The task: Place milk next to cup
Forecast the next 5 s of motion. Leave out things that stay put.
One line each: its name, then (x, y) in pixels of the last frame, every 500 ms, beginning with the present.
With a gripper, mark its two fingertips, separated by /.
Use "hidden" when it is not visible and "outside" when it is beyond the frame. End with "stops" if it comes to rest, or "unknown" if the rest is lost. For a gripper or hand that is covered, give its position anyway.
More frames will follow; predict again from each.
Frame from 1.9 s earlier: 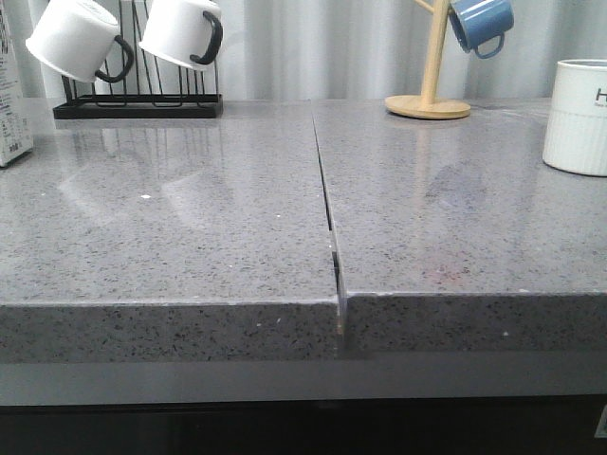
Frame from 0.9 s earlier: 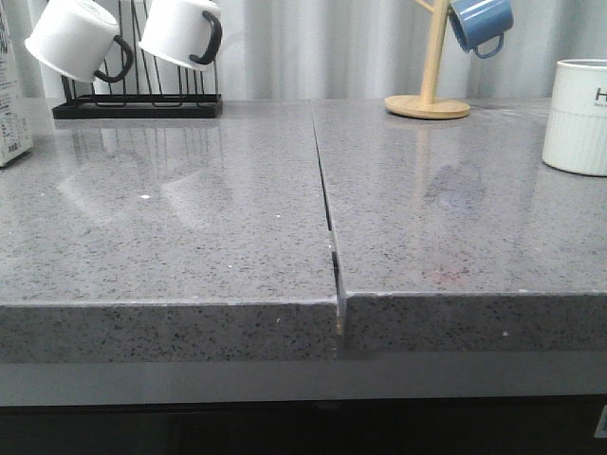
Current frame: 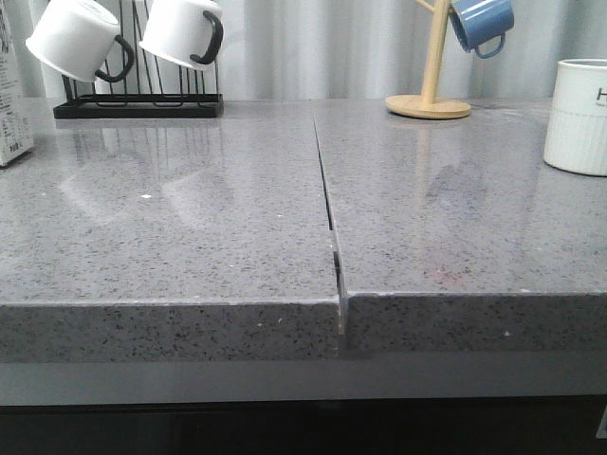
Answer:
white HOME mug: (596, 118) (596, 118) (596, 118) (596, 118) (596, 118) (598, 117) (604, 110) (504, 71) (377, 100) (334, 126) (325, 130)
robot's right gripper: outside outside outside outside outside outside outside (570, 87)/(574, 87) (410, 116)/(414, 116) (376, 147)/(384, 146) (370, 146)/(402, 143)

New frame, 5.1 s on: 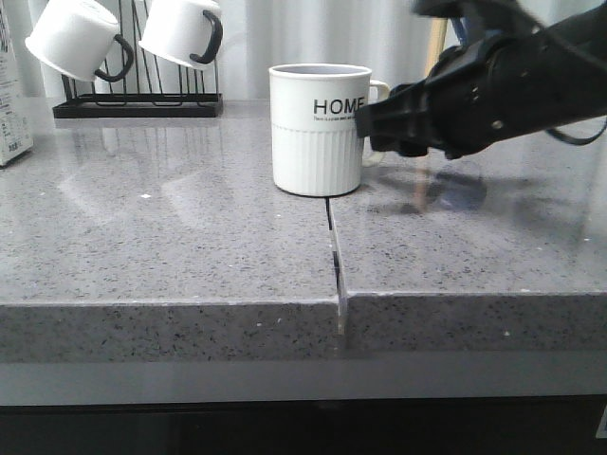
blue and white milk carton: (5, 87) (5, 87) (5, 87) (5, 87) (5, 87) (5, 87) (5, 87) (5, 87) (5, 87) (8, 80) (17, 63)
robot's right gripper: (377, 136)/(410, 133) (497, 54)/(497, 54) outside outside stops

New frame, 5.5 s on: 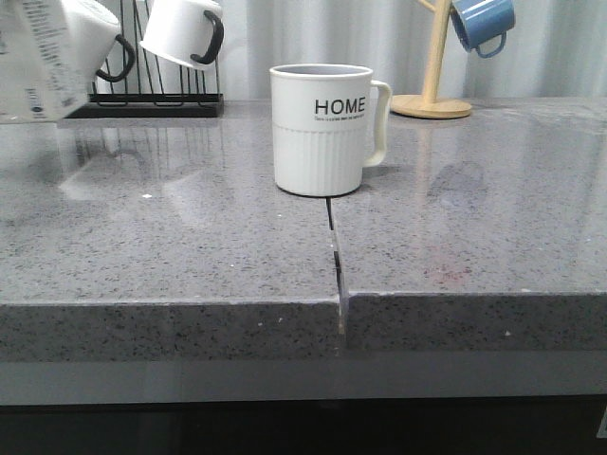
blue and white milk carton: (26, 45) (100, 62) (173, 79) (206, 87) (211, 89) stops
robot's left gripper: outside (129, 7)/outside (189, 35)/(236, 27) (183, 40)/(250, 29) (148, 25)/(220, 12) outside outside stops

